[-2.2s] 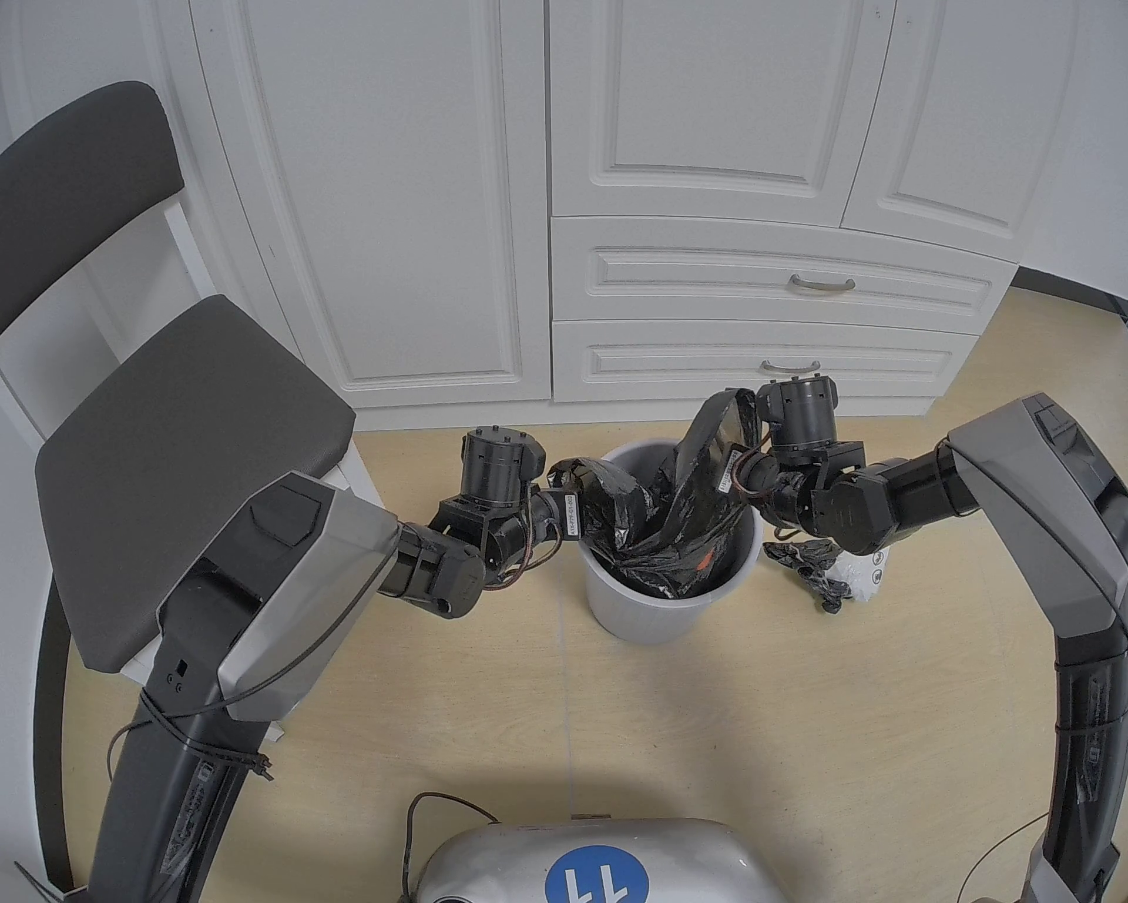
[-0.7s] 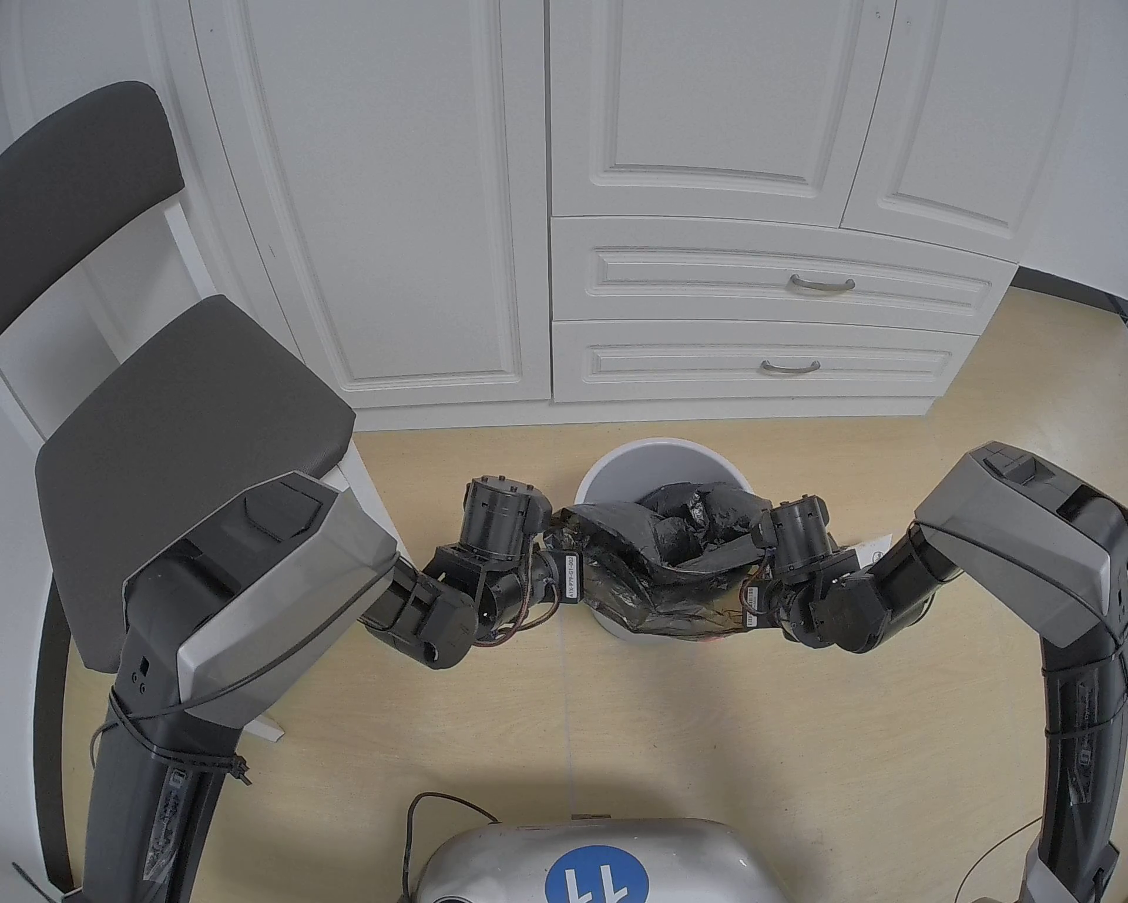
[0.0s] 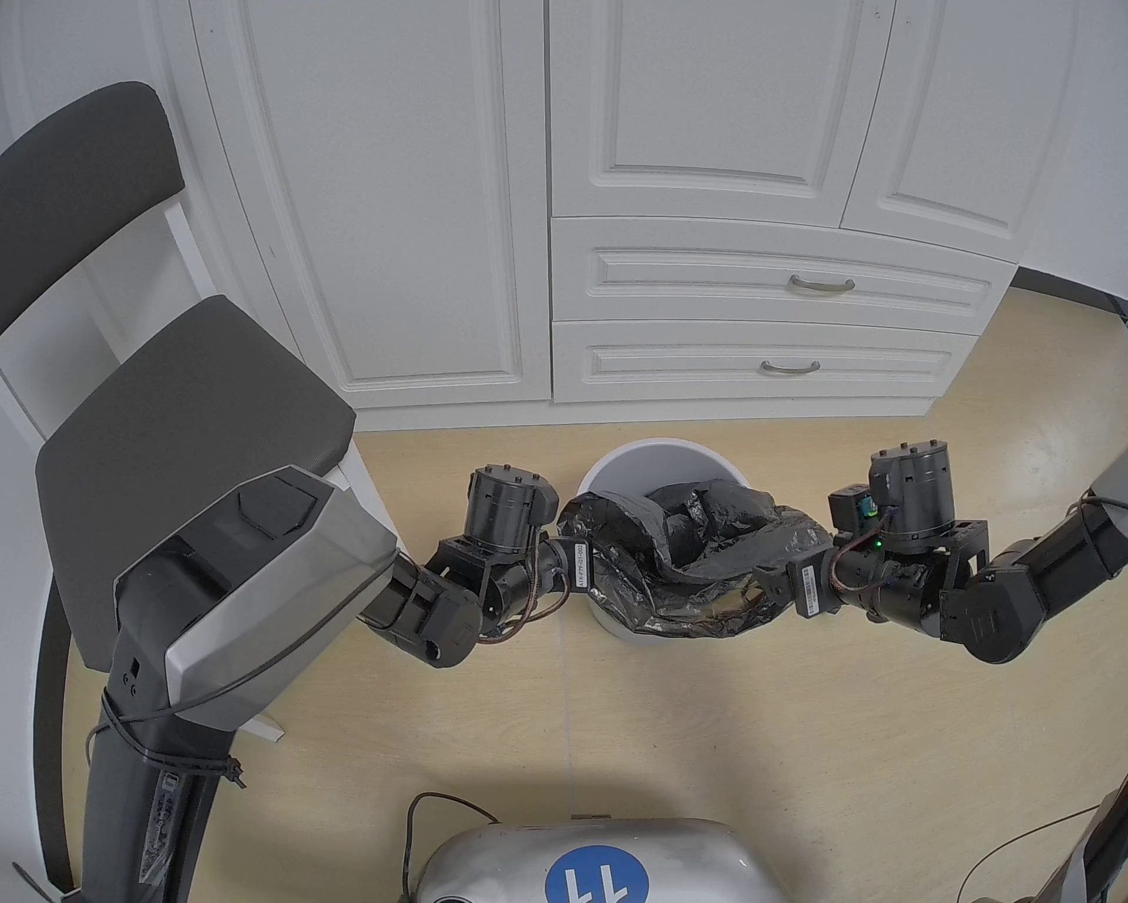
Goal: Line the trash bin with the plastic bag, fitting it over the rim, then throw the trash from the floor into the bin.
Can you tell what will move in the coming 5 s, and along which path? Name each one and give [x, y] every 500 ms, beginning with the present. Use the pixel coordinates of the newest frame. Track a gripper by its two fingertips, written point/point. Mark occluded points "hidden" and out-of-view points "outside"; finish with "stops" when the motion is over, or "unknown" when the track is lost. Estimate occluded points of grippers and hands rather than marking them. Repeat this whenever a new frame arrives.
black plastic bag: [684, 559] [670, 561] [673, 563] [680, 534] [680, 515] [673, 514] [682, 519] [700, 520] [701, 522] [700, 521] [688, 519]
robot's left gripper: [566, 543]/[571, 543] [525, 545]/[606, 547] [525, 540]/[605, 541] [523, 538]/[604, 539] [516, 540]/[598, 541] [527, 541]/[611, 544] [536, 520]/[620, 522] [528, 519]/[610, 520] [526, 522]/[608, 523] [536, 503]/[614, 503] [529, 481]/[604, 477]
robot's right gripper: [759, 568]/[839, 535] [675, 584]/[734, 516] [655, 583]/[704, 522] [703, 486]/[706, 483] [706, 424]/[710, 423] [654, 403]/[710, 386] [687, 435]/[758, 402] [750, 432]/[815, 403] [751, 476]/[812, 441] [765, 464]/[770, 462] [745, 451]/[749, 450]

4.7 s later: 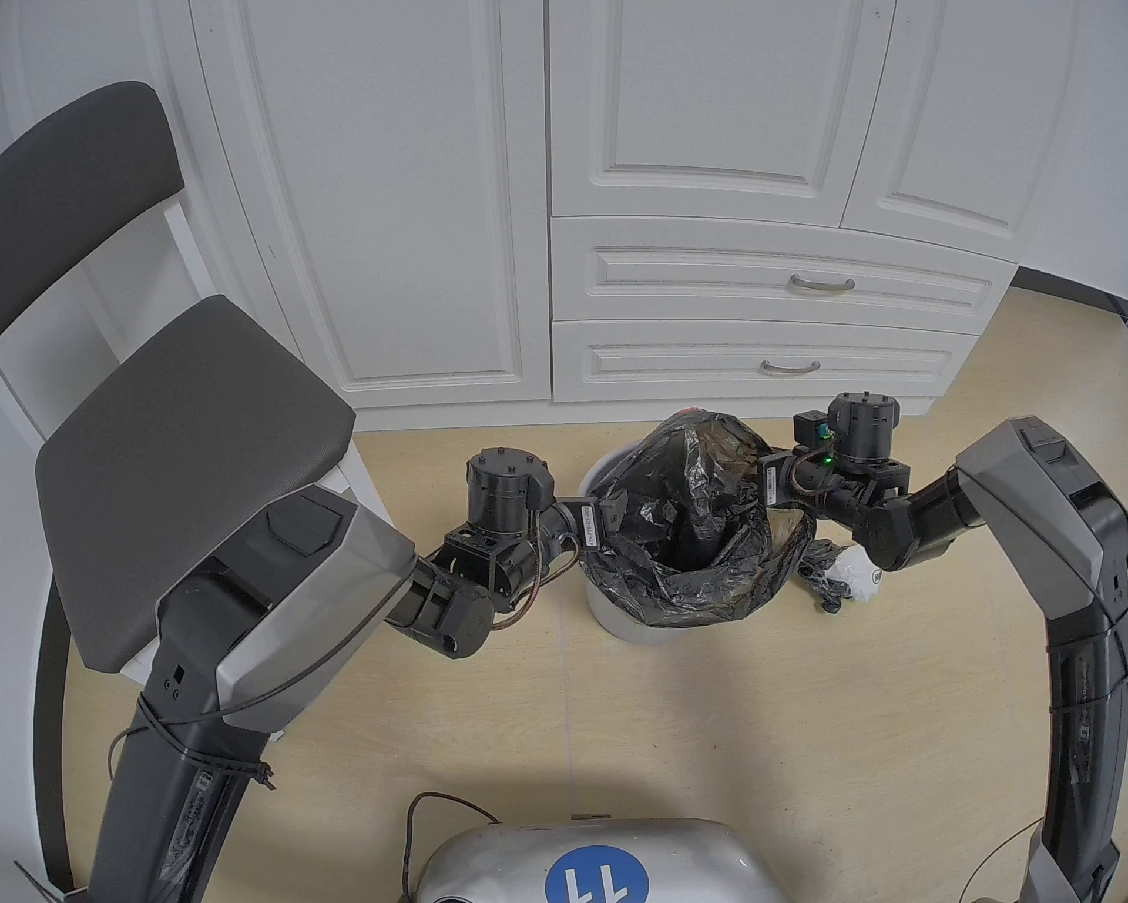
black plastic bag: [700, 520] [680, 519] [662, 541] [643, 563] [638, 547] [633, 540] [630, 547] [628, 550] [629, 550] [625, 550] [619, 553]
light grey trash bin: [663, 540] [663, 540] [650, 552] [638, 564] [634, 567] stops
robot's left gripper: [542, 493]/[619, 492] [516, 479]/[589, 473] [498, 484]/[569, 476] [499, 474]/[571, 465] [485, 459]/[558, 448] [467, 471]/[535, 461] [453, 483]/[519, 473] [453, 493]/[520, 484] [450, 495]/[518, 485] [444, 491]/[512, 480] [427, 507]/[494, 495]
robot's right gripper: [759, 452]/[762, 451] [741, 453]/[745, 452] [736, 475]/[740, 475] [735, 545]/[738, 544] [731, 474]/[734, 474] [717, 476]/[720, 476] [716, 486]/[720, 486] [728, 471]/[731, 471] [742, 485]/[745, 485] [714, 472]/[774, 485] [695, 463]/[762, 470]

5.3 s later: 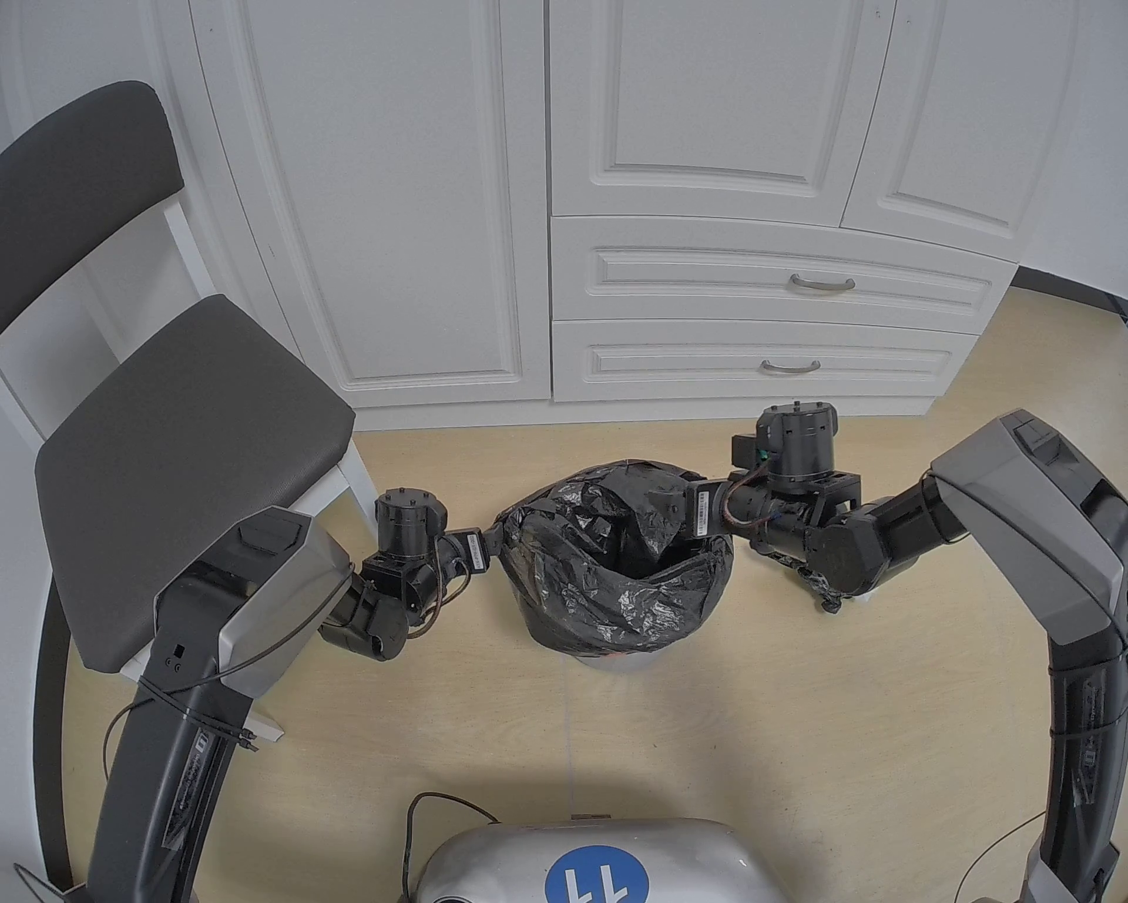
robot's left gripper: [431, 534]/[497, 526] [451, 538]/[517, 530] [443, 545]/[511, 537] [429, 553]/[500, 546] [462, 531]/[536, 526] [513, 524]/[590, 524] [501, 535]/[580, 541] [474, 563]/[553, 562] [481, 558]/[560, 554] [486, 575]/[564, 572] [490, 577]/[569, 574]
robot's right gripper: [652, 495]/[724, 485] [631, 515]/[702, 488] [637, 561]/[699, 510] [661, 642]/[713, 573] [662, 599]/[718, 536] [696, 611]/[746, 544] [695, 578]/[749, 515] [685, 525]/[747, 474] [638, 525]/[703, 483] [648, 540]/[713, 508] [636, 516]/[706, 483]

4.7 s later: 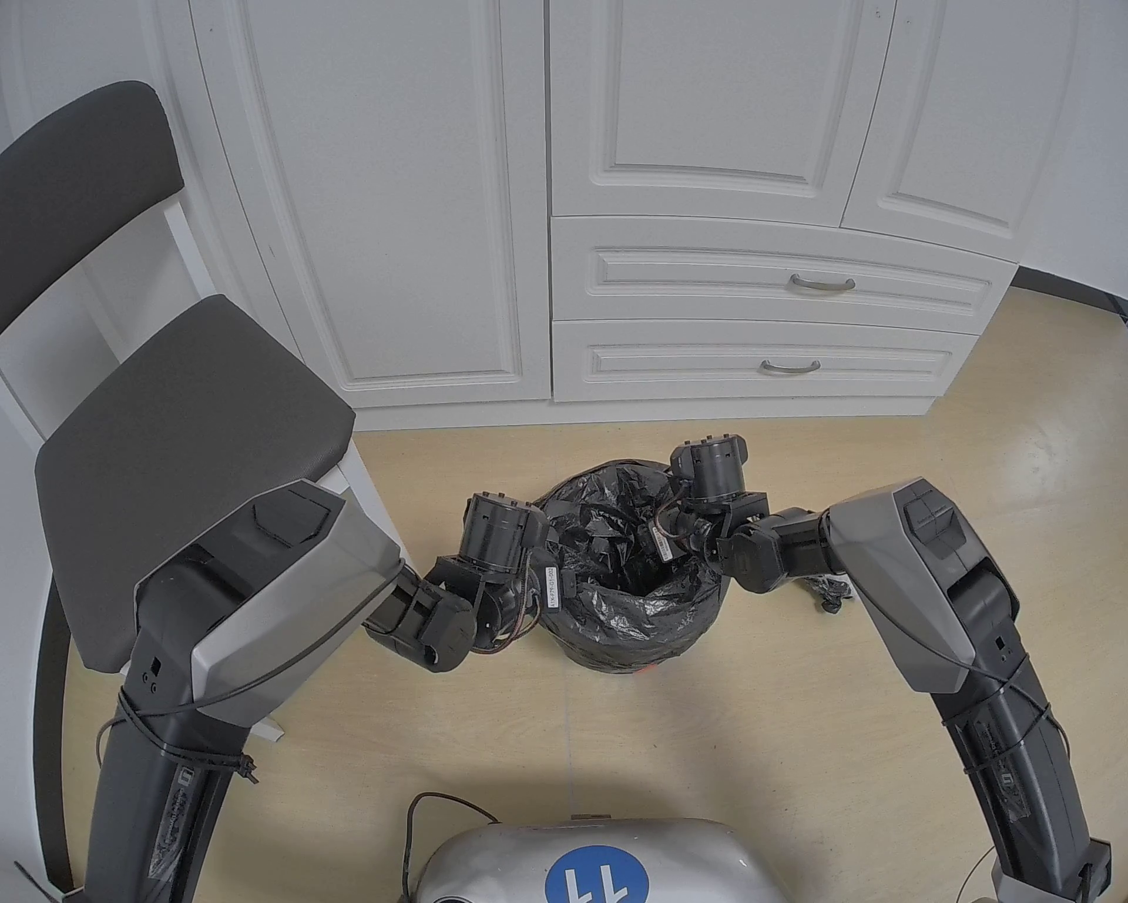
robot's left gripper: [488, 575]/[567, 572] [489, 581]/[569, 578] [488, 589]/[567, 582] [437, 563]/[514, 548] [425, 550]/[495, 533] [447, 560]/[513, 545] [462, 571]/[529, 558] [456, 571]/[523, 557] [452, 574]/[520, 560] [414, 614]/[488, 607] [385, 613]/[470, 620]
robot's right gripper: [645, 526]/[712, 496] [629, 558]/[698, 519] [620, 628]/[687, 582] [631, 584]/[703, 542] [688, 543]/[764, 514] [750, 524]/[823, 510] [751, 553]/[819, 544] [728, 597]/[792, 593] [729, 600]/[794, 595] [769, 586]/[836, 573] [818, 548]/[888, 525]

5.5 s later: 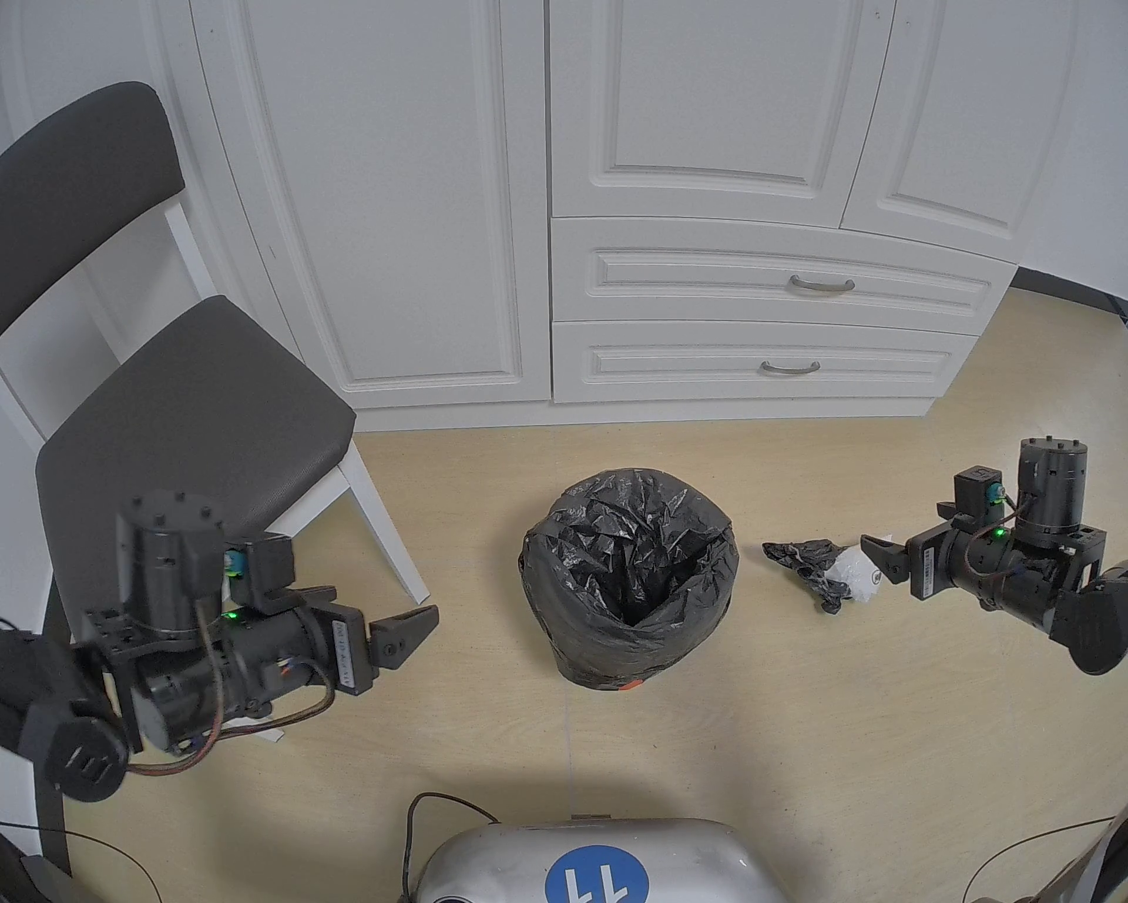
robot's left gripper: [333, 593]/[431, 611] [251, 578]/[346, 607] [272, 615]/[368, 644] [279, 628]/[370, 647] [268, 636]/[354, 650] [275, 642]/[361, 658] [336, 651]/[426, 667] [392, 633]/[472, 644] [432, 580]/[501, 586] [467, 581]/[528, 586] [475, 589]/[534, 593]
robot's right gripper: [867, 540]/[939, 509] [909, 519]/[979, 487] [885, 480]/[957, 474] [791, 531]/[856, 537] [735, 613]/[792, 616] [716, 584]/[768, 590] [716, 616]/[769, 616] [728, 562]/[778, 586] [736, 539]/[775, 577] [730, 543]/[769, 581] [724, 552]/[766, 586]

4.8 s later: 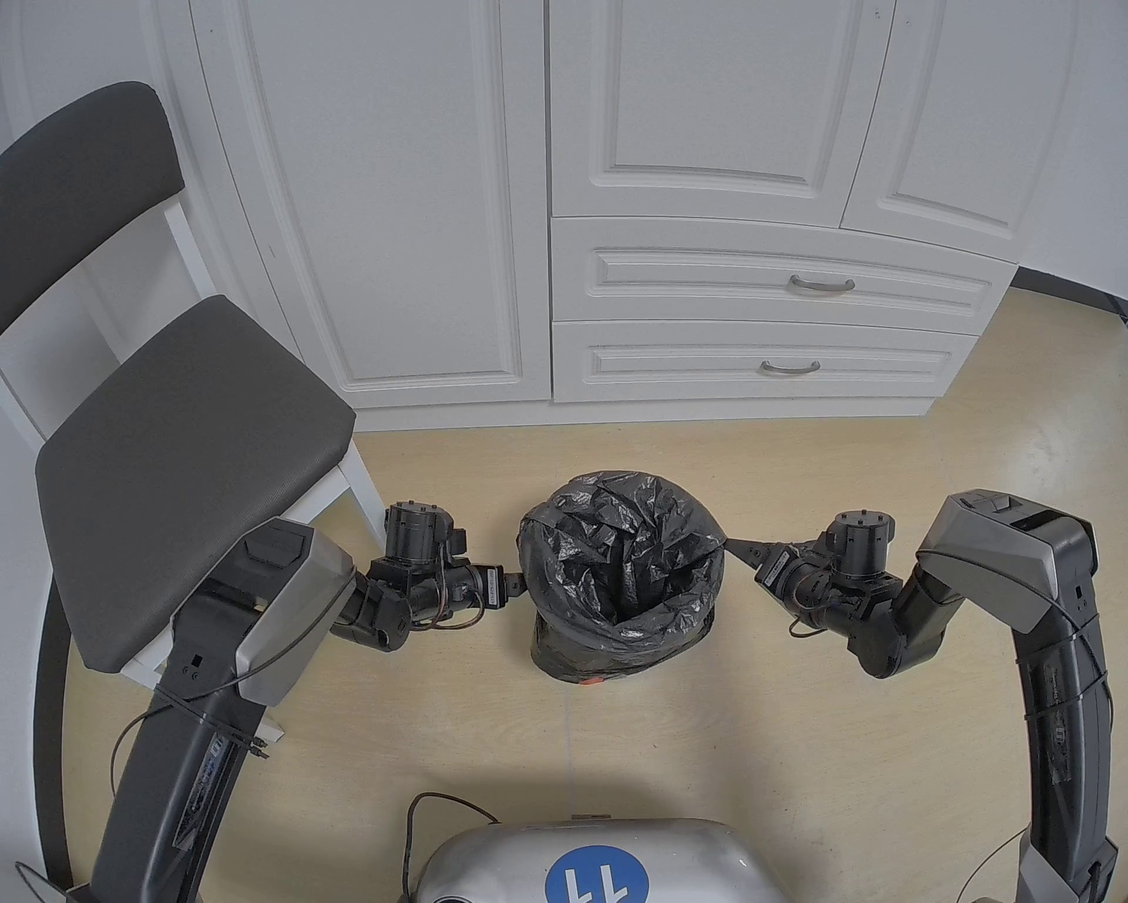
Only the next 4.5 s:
robot's left gripper: [473, 572]/[533, 576] [473, 597]/[532, 602] [453, 609]/[515, 615] [425, 612]/[495, 624] [415, 602]/[490, 620] [409, 600]/[487, 620] [383, 590]/[468, 612] [347, 600]/[437, 620] stops
robot's right gripper: [727, 547]/[766, 583] [721, 557]/[765, 590] [718, 569]/[765, 595] [723, 592]/[778, 612] [710, 523]/[762, 545] [717, 522]/[765, 553] [775, 512]/[837, 526] [821, 536]/[884, 529] [788, 564]/[840, 562] [793, 557]/[844, 554]

